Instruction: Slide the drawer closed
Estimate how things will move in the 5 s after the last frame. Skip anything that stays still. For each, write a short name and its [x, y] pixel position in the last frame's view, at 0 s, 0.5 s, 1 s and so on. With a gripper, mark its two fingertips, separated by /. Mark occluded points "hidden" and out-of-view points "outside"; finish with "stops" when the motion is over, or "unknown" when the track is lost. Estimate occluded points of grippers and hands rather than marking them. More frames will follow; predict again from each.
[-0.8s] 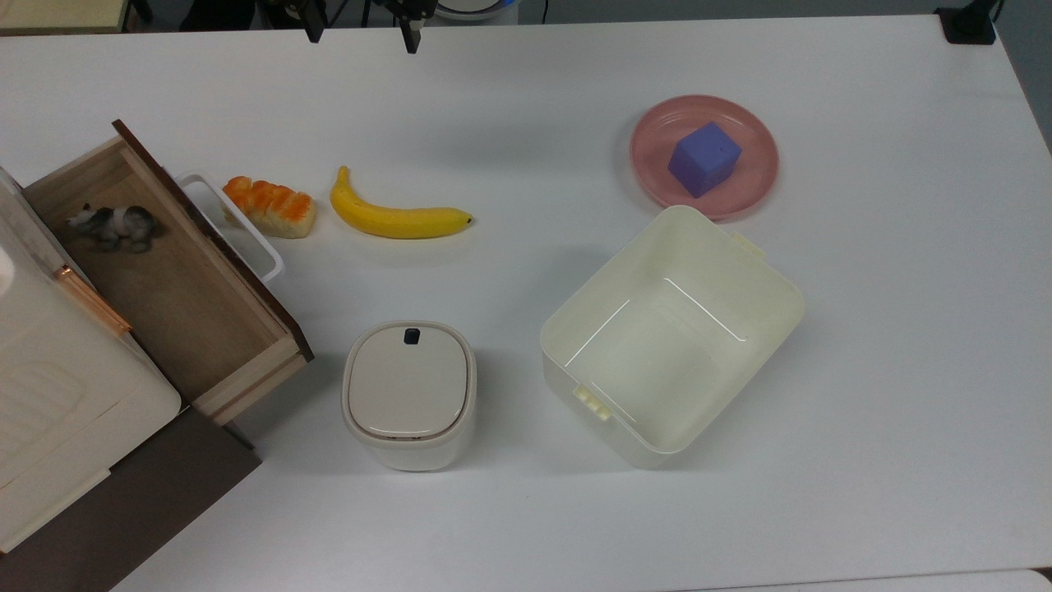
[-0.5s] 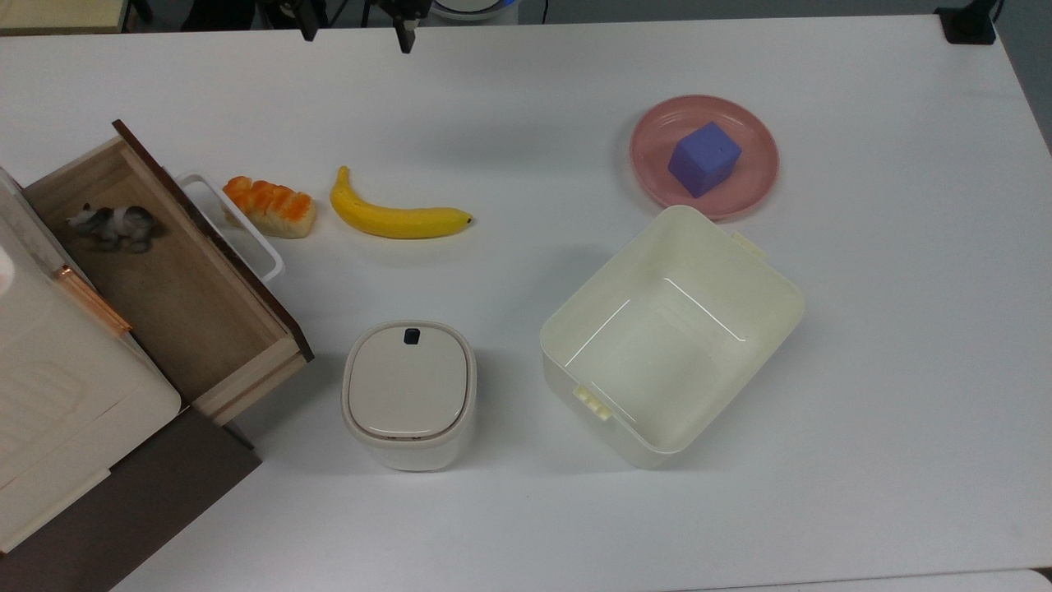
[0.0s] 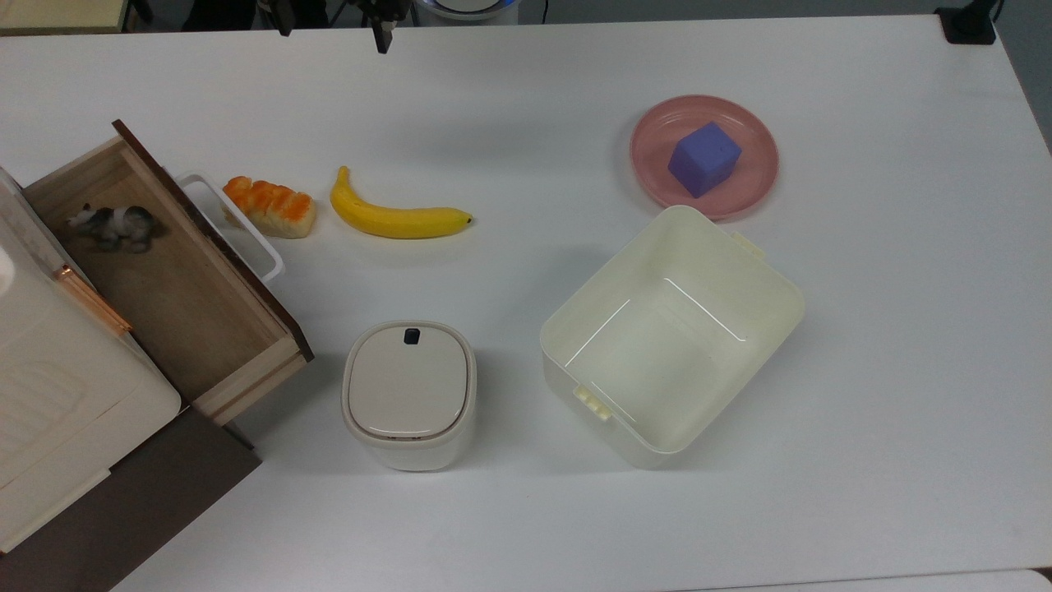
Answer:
wooden drawer with white handle: [158, 276] [158, 276] [158, 276] [158, 276] [158, 276] [158, 276] [156, 277] [138, 287] [106, 307] [70, 331] [55, 340]
toy panda: [115, 227] [115, 227] [115, 227] [115, 227] [115, 227] [115, 227] [113, 228] [93, 239] hidden hidden hidden
gripper: [292, 34]/[381, 51] [292, 36]/[374, 52] [306, 45]/[361, 56] [351, 60]/[352, 60] [340, 119]/[341, 119] [313, 184]/[313, 184] [269, 219]/[270, 219] [231, 229]/[231, 229] [193, 246]/[193, 246] [146, 270]/[147, 270] [144, 280]/[144, 281]

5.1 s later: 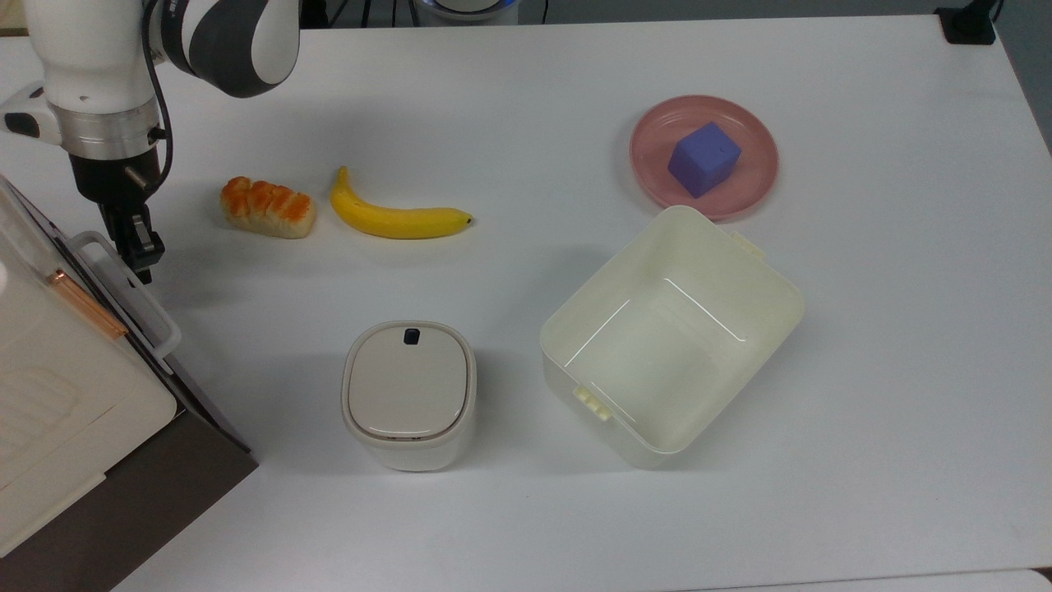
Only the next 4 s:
gripper: [143, 281]/[143, 281] [160, 270]/[160, 270] [288, 208]/[289, 208] [355, 94]/[356, 94] [351, 61]/[359, 62] [303, 30]/[385, 43] [290, 29]/[383, 45] [299, 61]/[390, 77] [306, 52]/[397, 59]

